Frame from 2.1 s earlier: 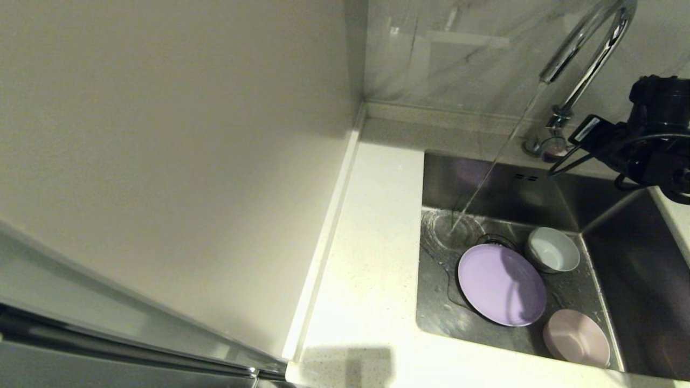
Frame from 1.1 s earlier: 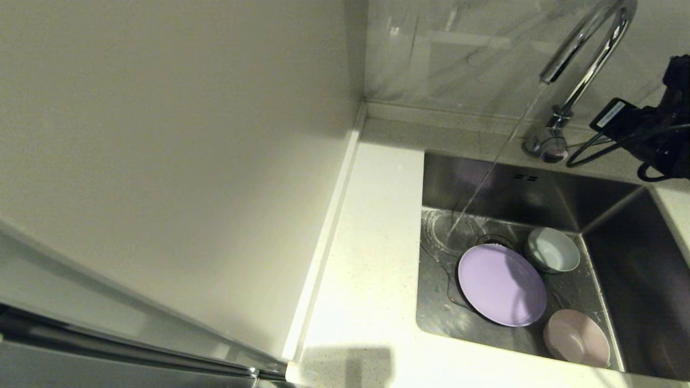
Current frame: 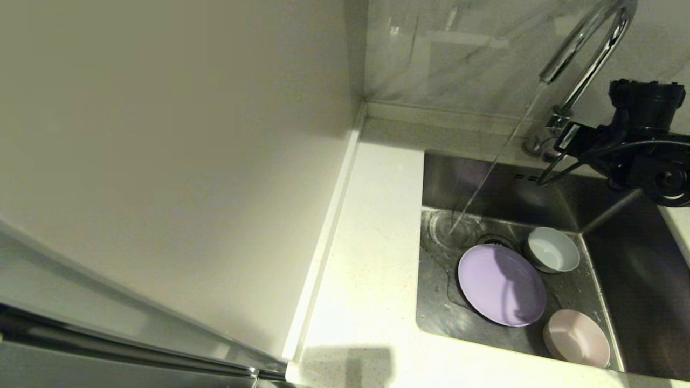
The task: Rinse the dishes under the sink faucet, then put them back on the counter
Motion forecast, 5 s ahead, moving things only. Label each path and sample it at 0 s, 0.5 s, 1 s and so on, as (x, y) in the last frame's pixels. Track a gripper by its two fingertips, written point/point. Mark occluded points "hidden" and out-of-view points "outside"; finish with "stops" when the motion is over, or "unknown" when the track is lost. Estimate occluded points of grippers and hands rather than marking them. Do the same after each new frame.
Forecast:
robot's right gripper: (575, 143)/(576, 144) (562, 139)/(563, 140) (596, 115)/(597, 115) (616, 141)/(617, 141) (582, 174)/(584, 174) (568, 164)/(569, 165) (577, 144)/(578, 145) (578, 148)/(579, 149) (621, 179)/(623, 179) (606, 238)/(608, 239) (549, 240)/(550, 240)

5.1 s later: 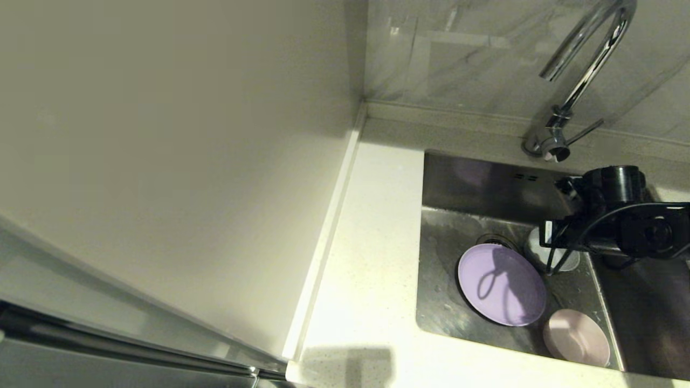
white bowl: (553, 250) (553, 250) (553, 250) (553, 250) (553, 250) (553, 250) (554, 250) (562, 250) (571, 250) (600, 257) (578, 264)
robot's right gripper: (546, 238)/(548, 238) (526, 238)/(553, 239) (517, 241)/(552, 243) (506, 238)/(543, 239) (513, 237)/(551, 238) (512, 241)/(551, 241) (515, 244)/(545, 244) (529, 245)/(530, 245) (540, 243)/(541, 243) (572, 245)/(574, 245) (551, 249)/(552, 250)

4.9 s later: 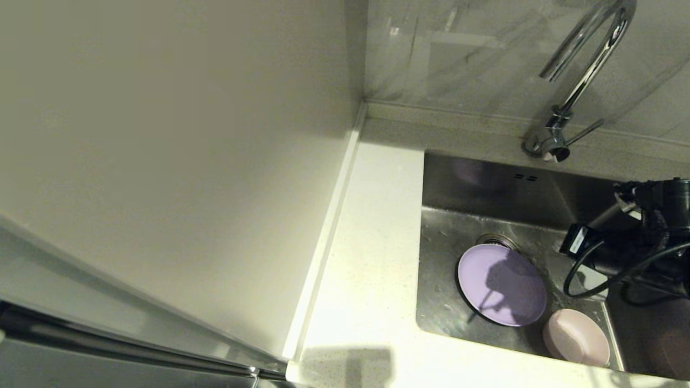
white bowl: (589, 266) (509, 250) (524, 202) (544, 183) (556, 165) (583, 127) (632, 79) (658, 54) hidden hidden hidden
robot's right gripper: (559, 249)/(560, 249) (508, 219)/(508, 220) (551, 144)/(551, 146) (567, 119)/(566, 120) (560, 151)/(560, 153) (566, 139)/(565, 141) (627, 54)/(625, 57) outside outside outside outside

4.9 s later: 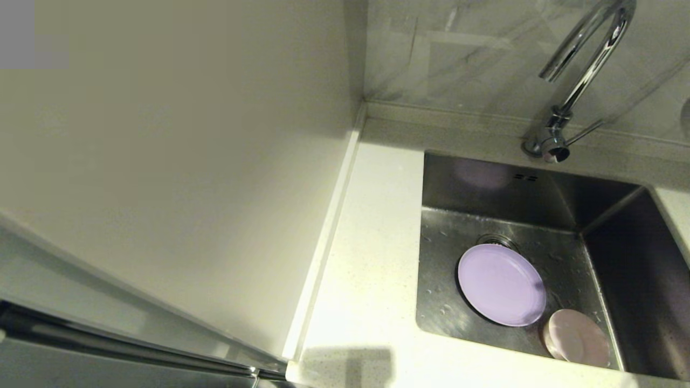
robot's right gripper: outside outside outside outside outside (662, 207)/(664, 207) (679, 174)/(681, 174) (669, 166)/(671, 166) (670, 163)/(671, 163) (673, 168)/(674, 168) (669, 174)/(683, 175)

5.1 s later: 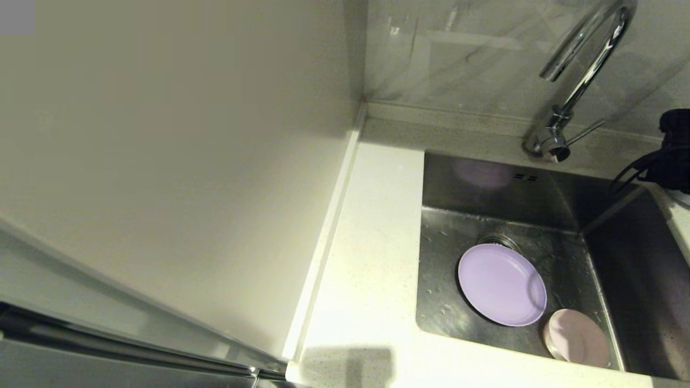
robot's right gripper: (666, 173)/(686, 175) (659, 170)/outside (641, 165)/outside (566, 216)/(621, 212) (547, 256)/(598, 252) (549, 278)/(599, 274) (549, 280)/(599, 275) (535, 290)/(582, 282) (517, 280)/(562, 271) (522, 243)/(570, 242) (530, 244)/(579, 242)

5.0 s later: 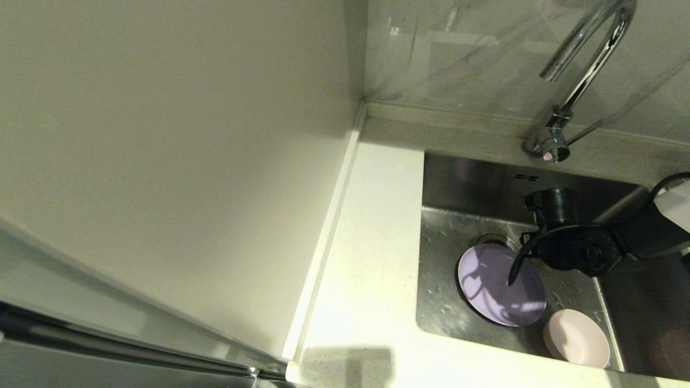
robot's right gripper: (530, 244)/(579, 242) (539, 268)/(586, 261) (522, 279)/(570, 279) (516, 284)/(564, 286) (518, 281)/(564, 287) (513, 265)/(558, 273) (507, 252)/(550, 259) (505, 254)/(546, 260) (510, 252)/(551, 252) (510, 261)/(550, 259) (509, 274)/(546, 266)

